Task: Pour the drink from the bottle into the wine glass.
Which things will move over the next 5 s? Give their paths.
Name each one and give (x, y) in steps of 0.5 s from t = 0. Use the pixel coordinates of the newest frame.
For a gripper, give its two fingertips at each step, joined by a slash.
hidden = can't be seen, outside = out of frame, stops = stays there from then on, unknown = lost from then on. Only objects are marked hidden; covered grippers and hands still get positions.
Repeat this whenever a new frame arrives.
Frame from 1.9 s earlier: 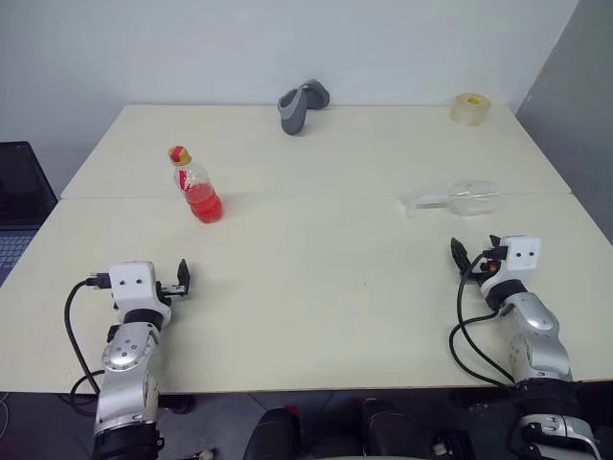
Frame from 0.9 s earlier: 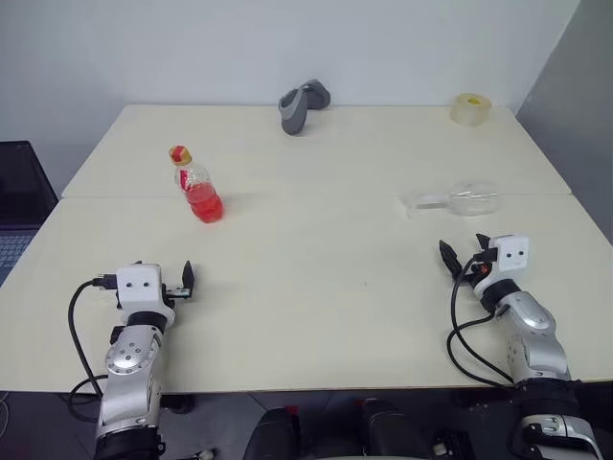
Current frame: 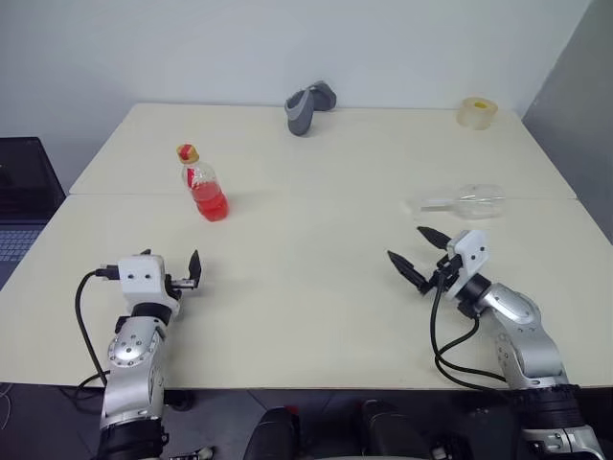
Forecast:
plastic bottle of red drink: (205, 187) (205, 187) (207, 186) (235, 192) (321, 224) (328, 235) (335, 246) (333, 251) (345, 248) (358, 244) (362, 242)
gold and red bottle cap: (187, 152) (187, 152) (189, 152) (224, 158) (323, 192) (335, 205) (347, 219) (341, 220) (352, 215) (366, 211) (372, 211)
left gripper: (148, 249)/(196, 249) (176, 209)/(221, 209) (189, 191)/(228, 191) (223, 187)/(248, 190) (319, 208)/(338, 230) (327, 220)/(344, 242) (335, 232)/(351, 254) (335, 236)/(349, 258) (345, 233)/(360, 254) (357, 230)/(373, 251) (362, 228)/(378, 249)
right gripper: (387, 250)/(417, 227) (353, 246)/(377, 212) (347, 242)/(371, 205) (346, 237)/(371, 199) (344, 231)/(370, 193) (341, 229)/(359, 200) (338, 226)/(349, 207) (333, 228)/(332, 208) (338, 220)/(352, 196) (347, 209)/(381, 184) (353, 208)/(369, 196)

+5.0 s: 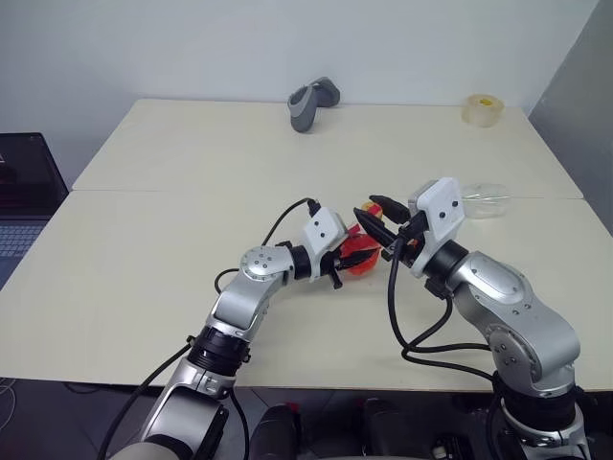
right gripper: (353, 208)/(369, 196) (351, 223)/(359, 207) (346, 229)/(367, 196) (343, 207)/(380, 177) (364, 211)/(402, 179) (347, 221)/(380, 185) (346, 222)/(378, 185) (353, 219)/(384, 184) (359, 217)/(391, 185) (373, 233)/(402, 200) (351, 221)/(381, 187)

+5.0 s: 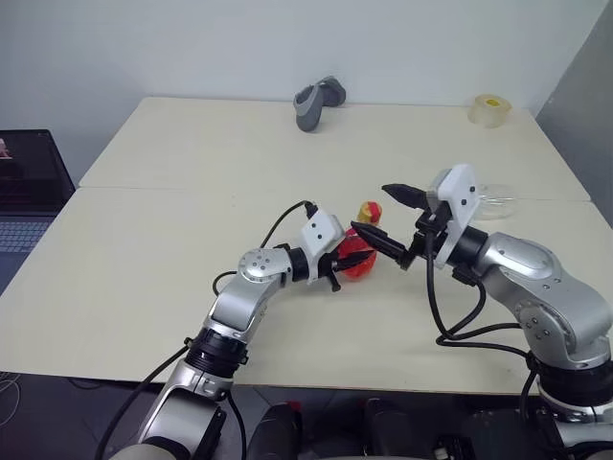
plastic bottle of red drink: (359, 245) (360, 245) (362, 245) (364, 246) (363, 246) (370, 249) (379, 253) (323, 215) (250, 197) (234, 195) (234, 195)
gold and red bottle cap: (371, 211) (371, 211) (372, 209) (381, 209) (391, 210) (428, 242) (471, 282) (478, 287) hidden hidden (486, 291)
left gripper: (358, 229)/(374, 250) (358, 229)/(375, 250) (359, 228)/(376, 249) (362, 230)/(379, 251) (360, 228)/(377, 250) (369, 233)/(384, 255) (381, 239)/(395, 262) (315, 204)/(338, 219) (236, 191)/(262, 196) (229, 197)/(259, 205) (245, 210)/(283, 226)
right gripper: (351, 221)/(381, 187) (355, 212)/(370, 196) (359, 203)/(371, 194) (367, 206)/(379, 194) (375, 212)/(386, 197) (409, 244)/(427, 230) (449, 283)/(477, 272) (421, 257)/(451, 227) (338, 255)/(358, 217) (347, 248)/(370, 221) (394, 235)/(422, 227)

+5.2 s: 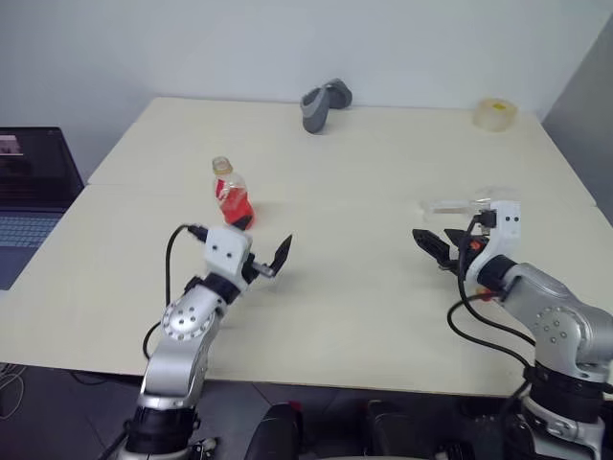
plastic bottle of red drink: (234, 195) (223, 197) (219, 197) (219, 197) (216, 197) (216, 197) (216, 197) (216, 197) (219, 197) (222, 196) (225, 195)
gold and red bottle cap: (486, 291) hidden hidden hidden hidden (475, 285) (475, 285) (475, 285) (476, 285) stops
clear wine glass: (480, 206) (468, 203) (465, 202) (464, 199) (451, 184) (392, 176) (337, 194) (331, 203) (333, 205) stops
left gripper: (252, 215)/(292, 234) (287, 198)/(319, 223) (313, 194)/(338, 222) (321, 195)/(346, 224) (318, 198)/(343, 228) (302, 209)/(327, 239) (284, 208)/(310, 238) (262, 205)/(292, 236) (254, 205)/(286, 236) (255, 207)/(289, 236) (247, 212)/(284, 237)
right gripper: (413, 229)/(443, 229) (422, 209)/(443, 216) (428, 193)/(440, 196) (431, 181)/(445, 191) (424, 189)/(442, 188) (371, 207)/(383, 208) (329, 223)/(340, 222) (321, 230)/(334, 227) (322, 245)/(338, 235) (326, 268)/(345, 247) (333, 285)/(354, 254)

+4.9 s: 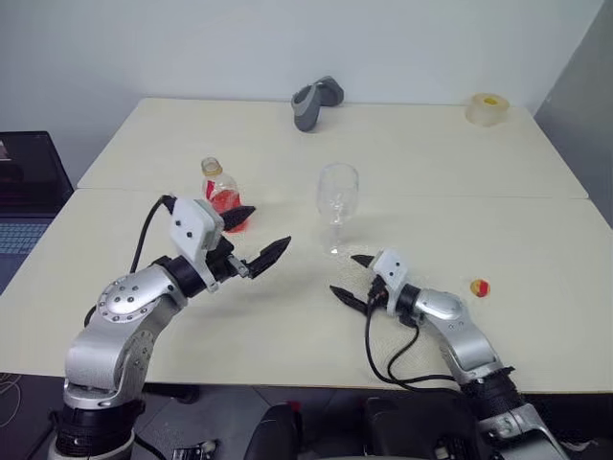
plastic bottle of red drink: (225, 195) (225, 195) (225, 195) (225, 195) (236, 198) (283, 122) (298, 132) (298, 140) (303, 129) (300, 124) (298, 124)
left gripper: (256, 208)/(291, 236) (214, 230)/(256, 242) (201, 226)/(245, 228) (210, 195)/(253, 196) (224, 189)/(251, 192) (268, 123)/(293, 134) (293, 118)/(303, 143) (312, 123)/(303, 147) (315, 112)/(303, 137) (314, 105)/(301, 130) (311, 105)/(299, 130)
right gripper: (329, 286)/(351, 257) (349, 281)/(368, 242) (351, 292)/(367, 248) (349, 289)/(366, 245) (347, 279)/(367, 235) (348, 235)/(376, 196) (341, 214)/(374, 182) (333, 216)/(367, 186) stops

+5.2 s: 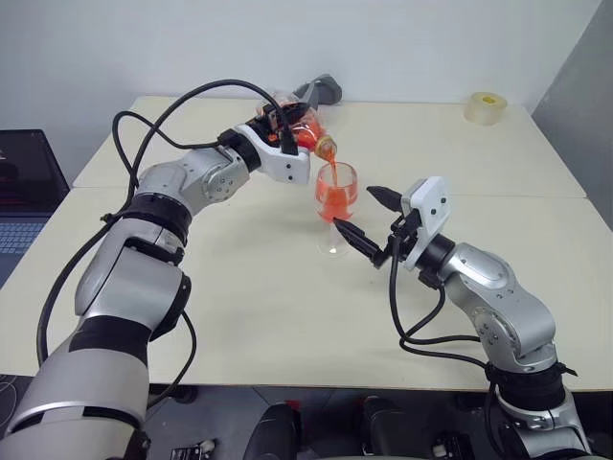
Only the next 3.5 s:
plastic bottle of red drink: (297, 124) (296, 121) (293, 122) (284, 120) (251, 151) (223, 189) (223, 196) (223, 196)
left gripper: (310, 105)/(298, 130) (308, 102)/(297, 128) (306, 103)/(295, 128) (282, 107)/(291, 128) (240, 142)/(263, 152) (211, 180)/(239, 181) (207, 194)/(241, 195) (202, 202)/(245, 204)
right gripper: (332, 218)/(366, 188) (332, 218)/(366, 188) (332, 218)/(366, 189) (331, 223)/(364, 191) (320, 249)/(345, 209) (307, 273)/(325, 226) stops

